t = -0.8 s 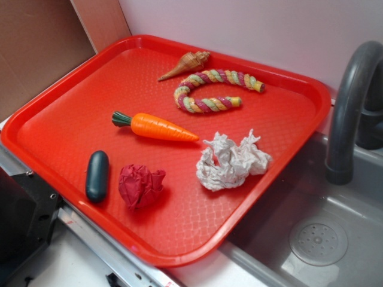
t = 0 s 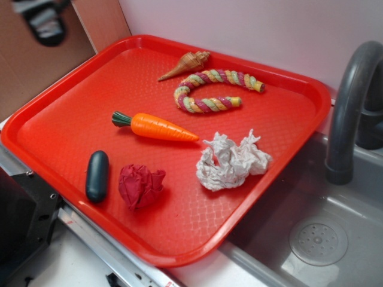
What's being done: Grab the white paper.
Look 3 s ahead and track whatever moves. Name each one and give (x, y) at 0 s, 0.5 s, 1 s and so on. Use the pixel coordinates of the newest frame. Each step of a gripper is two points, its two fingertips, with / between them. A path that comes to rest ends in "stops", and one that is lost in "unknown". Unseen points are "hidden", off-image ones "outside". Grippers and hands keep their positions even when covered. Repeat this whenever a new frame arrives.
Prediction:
crumpled white paper: (233, 161) (233, 161) (233, 161) (234, 162) (236, 163) (230, 154) (192, 101)
robot's right gripper: (52, 6)/(64, 34) (184, 64)/(169, 115) (229, 105)/(208, 149) (238, 138)/(215, 171) (243, 151)/(227, 171) (240, 155)/(234, 164) (183, 91)/(184, 101)

